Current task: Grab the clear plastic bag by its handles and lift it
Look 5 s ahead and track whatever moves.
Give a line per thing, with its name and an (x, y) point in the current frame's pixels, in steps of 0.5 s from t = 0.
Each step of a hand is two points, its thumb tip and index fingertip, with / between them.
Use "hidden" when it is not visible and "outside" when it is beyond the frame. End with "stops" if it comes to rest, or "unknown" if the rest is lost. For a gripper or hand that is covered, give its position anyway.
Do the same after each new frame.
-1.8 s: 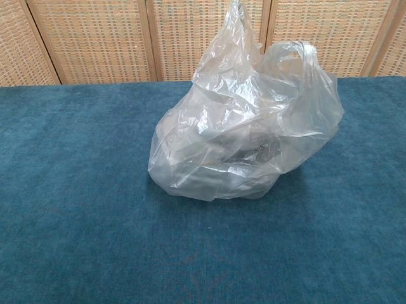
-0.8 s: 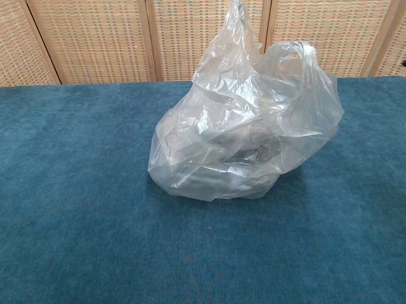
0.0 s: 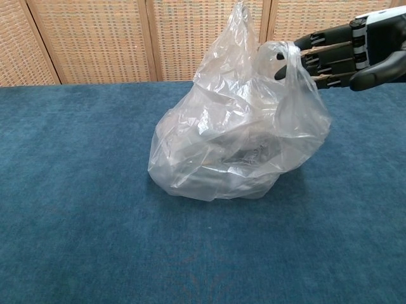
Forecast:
clear plastic bag: (238, 125) (235, 123) (232, 124) (230, 126) (231, 125) (231, 122) (232, 117) (234, 116) (237, 116) stops
left robot hand: outside outside outside outside outside outside outside outside outside (99, 17)/(121, 0) (181, 34)/(204, 0)
right robot hand: (351, 84)/(278, 57) (334, 34)/(262, 39) (283, 8)/(225, 33) (245, 6)/(201, 38) (254, 30)/(216, 53) (258, 21)/(218, 35) (244, 0)/(208, 3) (252, 0)/(222, 3) (266, 0)/(236, 1) (275, 0)/(246, 1) (277, 0)/(250, 0)

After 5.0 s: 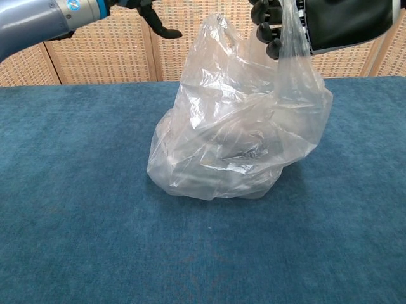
clear plastic bag: (239, 115) (240, 113) (237, 107) (232, 102) (227, 101) stops
left robot hand: (181, 34)/(204, 0) (209, 40)/(222, 19) outside outside outside outside outside outside outside outside outside
right robot hand: (277, 0)/(250, 0) (285, 0)/(258, 0) (291, 0)/(265, 0) (288, 0)/(262, 0) (275, 0)/(249, 0) (259, 0)/(231, 0) (243, 0)/(213, 0) (227, 0)/(197, 0) (218, 0)/(189, 0) stops

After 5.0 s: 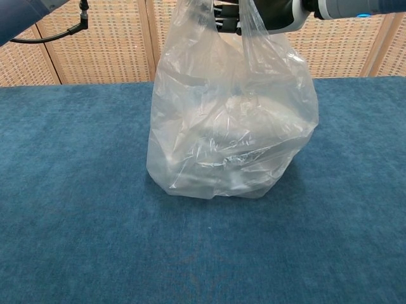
clear plastic bag: (228, 103) (228, 103) (229, 103) (229, 103) (229, 104) (230, 104) (231, 104) (233, 103) (239, 102) (246, 101) (245, 96)
right robot hand: (216, 0)/(188, 0) (214, 0)/(187, 0) (213, 0)/(187, 0) (213, 0)/(187, 0) (214, 0)/(190, 0) (219, 0)/(194, 0) (223, 0)/(199, 0) (235, 0)/(214, 0) (254, 0)/(233, 0) (270, 0)/(248, 0) outside

